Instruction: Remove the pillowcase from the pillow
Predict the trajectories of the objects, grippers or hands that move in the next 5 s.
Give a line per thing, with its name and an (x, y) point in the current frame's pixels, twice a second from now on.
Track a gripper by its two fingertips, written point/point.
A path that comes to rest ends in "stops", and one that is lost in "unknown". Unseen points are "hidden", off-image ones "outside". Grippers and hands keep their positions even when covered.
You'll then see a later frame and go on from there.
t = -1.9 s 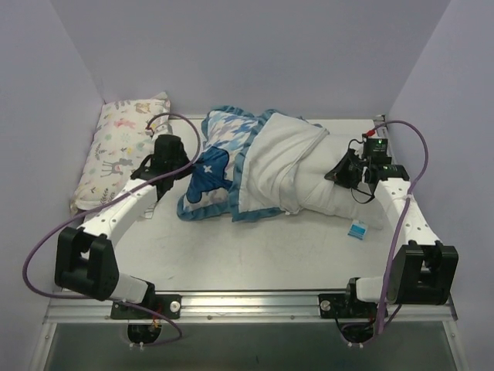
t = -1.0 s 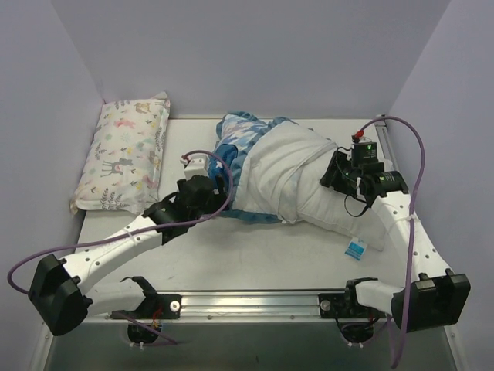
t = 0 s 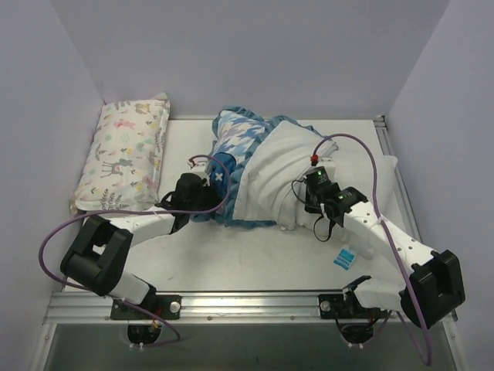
plain white pillow: (311, 181) (297, 207) (275, 207) (275, 208) (275, 209) (273, 208) (263, 207) (262, 204) (269, 201) stops
blue and white ruffled pillowcase: (262, 170) (249, 192) (233, 198) (233, 202) (231, 199) (228, 197) (217, 199) (215, 196) (213, 191) (208, 192) (211, 188)
robot's left gripper: (221, 200)/(221, 200) (208, 172)/(208, 172) (203, 159)/(208, 158) (198, 144)/(222, 141) (247, 190)/(271, 195) (245, 188)/(245, 188) (229, 190)/(229, 190) (237, 184)/(237, 184) (191, 176)/(191, 176) (196, 185)/(196, 185) (200, 177)/(200, 177)
robot's right gripper: (310, 203)/(311, 203) (330, 177)/(330, 177) (286, 161)/(308, 165) (319, 145)/(348, 152) (309, 195)/(334, 202) (309, 190)/(333, 199) (300, 190)/(320, 197) (304, 193)/(305, 193) (333, 183)/(333, 184) (317, 177)/(339, 184) (271, 209)/(296, 201)

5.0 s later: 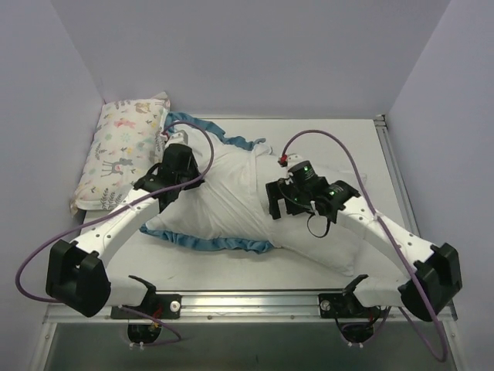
plain white pillow: (270, 202) (276, 198) (278, 197) (286, 193) (264, 192) (260, 201) (268, 195) (280, 184) (319, 181) stops
blue and white ruffled pillowcase: (211, 188) (218, 178) (214, 177) (224, 166) (198, 166) (193, 163) (197, 166) (217, 162) (246, 179) (250, 175) (250, 175)
robot's left gripper: (201, 176)/(201, 176) (210, 174)/(234, 173) (205, 216)/(226, 217) (192, 200)/(192, 200) (153, 187)/(153, 187) (173, 196)/(173, 196) (193, 200)/(193, 200) (189, 192)/(189, 192) (144, 184)/(144, 184) (188, 186)/(211, 179) (206, 188)/(206, 188)
robot's right gripper: (270, 211)/(295, 203) (281, 197)/(282, 197) (283, 194)/(284, 194) (302, 179)/(303, 179) (328, 166)/(328, 166) (256, 202)/(281, 188) (233, 220)/(253, 199) (275, 195)/(276, 195) (323, 184)/(324, 184) stops

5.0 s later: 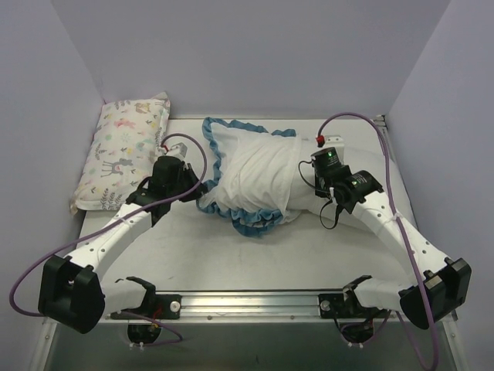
plain white pillow: (321, 181) (328, 179) (331, 183) (330, 184) (330, 185) (327, 186) (326, 189) (324, 191) (322, 195) (327, 198) (347, 202)
blue and white ruffled pillowcase: (251, 175) (242, 175) (250, 182) (253, 183) (257, 181) (249, 176) (229, 175) (221, 175) (211, 174) (208, 175) (215, 178)
robot's left gripper: (206, 188)/(207, 188) (150, 178)/(150, 178) (164, 170)/(185, 161) (210, 180)/(233, 188) (219, 185)/(239, 193) (209, 170)/(209, 170) (188, 169)/(188, 169) (177, 165)/(177, 165) (181, 159)/(181, 159) (184, 155)/(184, 155) (172, 156)/(172, 156)
robot's right gripper: (323, 186)/(324, 186) (339, 181)/(340, 181) (342, 184)/(343, 184) (338, 183)/(339, 183) (338, 182)/(339, 182) (336, 180)/(337, 181) (327, 179)/(328, 179) (329, 176)/(330, 176) (337, 176)/(338, 176) (342, 179)/(343, 179) (362, 183)/(363, 183)

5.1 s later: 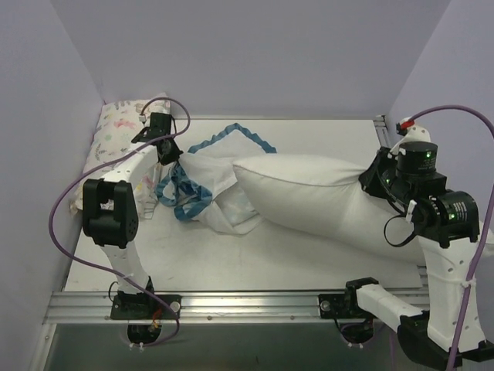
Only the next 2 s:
plain white pillow: (352, 203) (345, 170) (325, 181) (314, 193) (294, 202)
blue and white ruffled pillowcase: (217, 179) (227, 179) (230, 183) (228, 184) (225, 185)
robot's left gripper: (175, 158)/(175, 158) (179, 181)/(179, 181) (190, 191)/(190, 191) (187, 185)/(206, 180) (199, 193)/(220, 197)
robot's right gripper: (361, 176)/(362, 177) (361, 134)/(362, 134) (314, 165)/(315, 166) (284, 169)/(304, 176) (311, 188)/(334, 194)

